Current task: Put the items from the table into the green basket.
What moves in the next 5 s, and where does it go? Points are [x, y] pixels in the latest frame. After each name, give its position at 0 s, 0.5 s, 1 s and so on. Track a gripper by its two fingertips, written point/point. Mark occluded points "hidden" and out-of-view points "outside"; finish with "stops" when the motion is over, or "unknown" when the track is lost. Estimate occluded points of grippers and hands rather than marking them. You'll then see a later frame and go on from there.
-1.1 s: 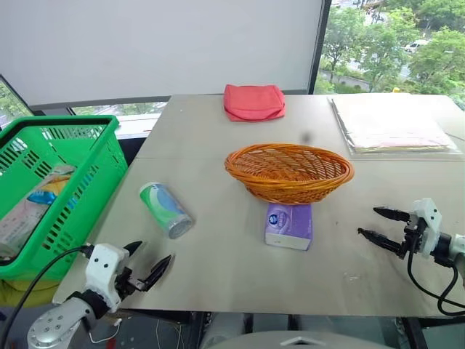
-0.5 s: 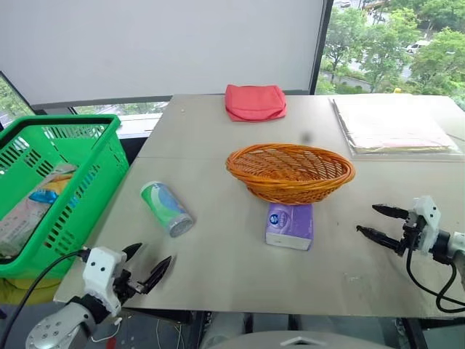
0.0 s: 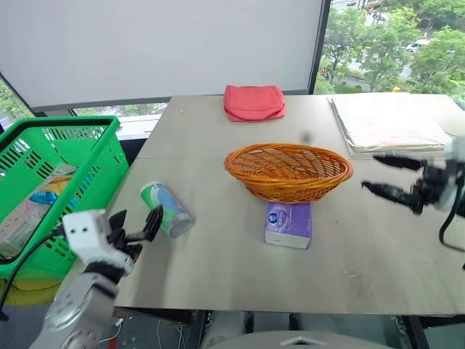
orange wicker basket: [289, 173] [291, 174] [297, 174] [299, 156] [333, 129] [369, 124] [393, 122] [388, 121] [377, 119] stops
green and blue can: [166, 209] [166, 209] [171, 207] [170, 207] [172, 206] [175, 204] [179, 202] [176, 203] [167, 202] [138, 171] [68, 111]
purple tissue pack: [288, 220] [290, 222] [294, 222] [291, 218] [293, 219] [296, 219] [299, 219] [296, 219] [289, 217] stops
left gripper: [126, 210]/[161, 205] [166, 194]/[201, 193] [190, 204]/[215, 246] [190, 202]/[215, 246] [181, 188]/[209, 216] [168, 181]/[199, 189] [160, 186]/[192, 183] [162, 201]/[192, 196] [157, 207]/[187, 201] [127, 183]/[158, 178] [33, 144]/[56, 139]
right gripper: [373, 156]/[361, 183] [331, 146]/[328, 185] [324, 169]/[323, 206] [327, 172]/[318, 185] [322, 144]/[315, 164] [314, 135]/[308, 162] [304, 142]/[305, 177] [307, 161]/[306, 195] [308, 162]/[305, 196] [297, 154]/[296, 189] [280, 140]/[281, 175]

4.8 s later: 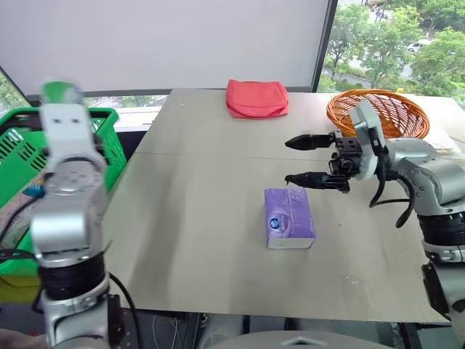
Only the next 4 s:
orange wicker basket: [378, 118] [382, 121] [382, 121] [367, 120] [362, 120] [358, 119] [365, 120] [376, 122] [387, 124]
purple tissue pack: [289, 217] [293, 218] [292, 219] [285, 217] [283, 217] [269, 210] [194, 206] [106, 203] [17, 220]
left gripper: [55, 129]/[88, 127] [0, 166]/[9, 158] [174, 176]/[201, 174] [238, 199]/[264, 204] [265, 221]/[276, 216] [252, 222]/[260, 210] [172, 196]/[182, 184] [76, 164]/[90, 155] [0, 129]/[26, 122]
right gripper: [285, 144]/[285, 178] [274, 133]/[275, 170] [305, 154]/[301, 185] [331, 190]/[323, 220] [339, 199]/[331, 229] [332, 187]/[324, 217] [310, 166]/[302, 197] [284, 143]/[276, 177] [269, 128]/[259, 162]

